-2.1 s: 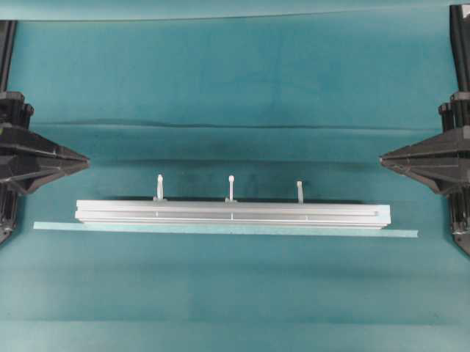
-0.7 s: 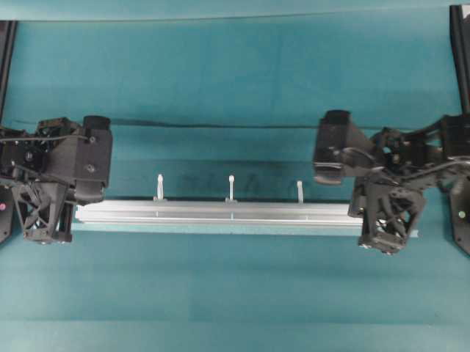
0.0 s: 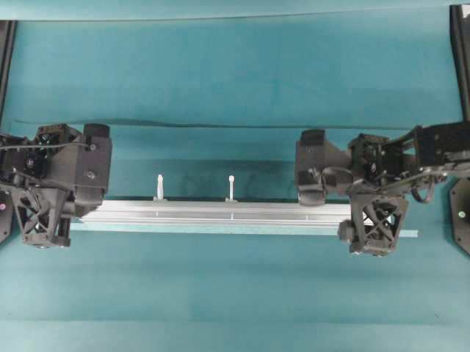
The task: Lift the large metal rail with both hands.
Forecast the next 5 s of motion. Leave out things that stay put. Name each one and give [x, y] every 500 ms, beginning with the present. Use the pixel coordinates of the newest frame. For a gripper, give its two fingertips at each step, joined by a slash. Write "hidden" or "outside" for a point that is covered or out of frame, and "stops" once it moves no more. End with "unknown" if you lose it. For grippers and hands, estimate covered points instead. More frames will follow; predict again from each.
large metal rail: [233, 213] [233, 213] [233, 213] [233, 213] [233, 213] [233, 213] [231, 215] [228, 211] [229, 203] [233, 194] [235, 183]
left gripper: [82, 167]/[78, 219] [109, 178]/[106, 227] [127, 180]/[125, 225] [137, 184]/[135, 226] [141, 195]/[140, 224] [141, 203]/[140, 221] [137, 204]/[136, 223] [126, 199]/[125, 220] [115, 190]/[114, 213] [107, 178]/[106, 204] [98, 166]/[96, 194]
right gripper: [339, 178]/[338, 230] [334, 187]/[333, 235] [333, 194]/[333, 238] [328, 197]/[327, 239] [323, 203]/[323, 232] [323, 208]/[322, 226] [324, 209]/[323, 228] [329, 204]/[329, 225] [339, 196]/[338, 219] [354, 189]/[353, 214] [370, 178]/[369, 206]

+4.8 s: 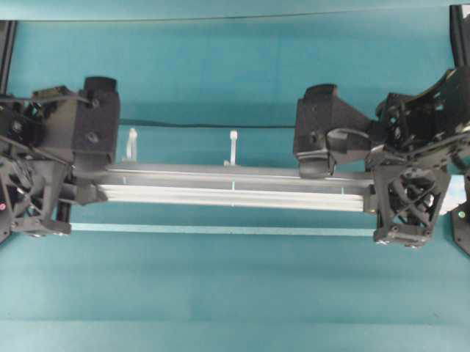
large metal rail: [235, 187] [236, 178] [238, 171] [238, 169] [234, 180] [230, 190] [229, 198] [231, 206] [233, 209] stops
left gripper: [102, 171]/[101, 197] [92, 160]/[90, 189] [88, 153]/[86, 184] [86, 151]/[85, 181] [98, 164]/[97, 192] [114, 177]/[112, 201] [126, 187]/[124, 208] [137, 196]/[136, 216] [142, 200]/[141, 218] stops
right gripper: [365, 182]/[363, 208] [378, 173]/[376, 202] [386, 167]/[384, 198] [386, 164]/[385, 196] [366, 174]/[365, 202] [341, 184]/[339, 208] [328, 192]/[326, 214] [323, 201]/[322, 220] [322, 204]/[321, 222] stops

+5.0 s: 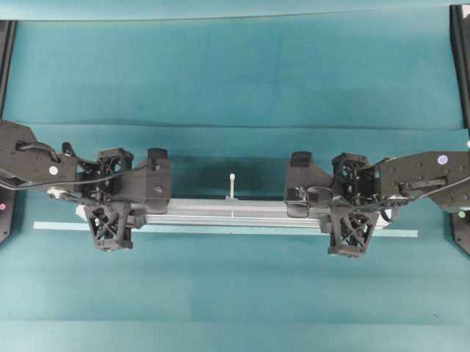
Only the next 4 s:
left gripper: [144, 202]/[142, 221] [144, 204]/[142, 222] [144, 205]/[142, 223] [144, 206]/[143, 225] [143, 207]/[142, 226] [142, 206]/[140, 229] [134, 196]/[132, 239] [112, 185]/[109, 229] [98, 178]/[95, 222]
right gripper: [321, 207]/[319, 225] [321, 208]/[319, 227] [321, 209]/[319, 227] [321, 210]/[319, 228] [320, 209]/[319, 227] [319, 205]/[318, 228] [318, 188]/[317, 230] [324, 178]/[320, 220] [327, 171]/[322, 214]

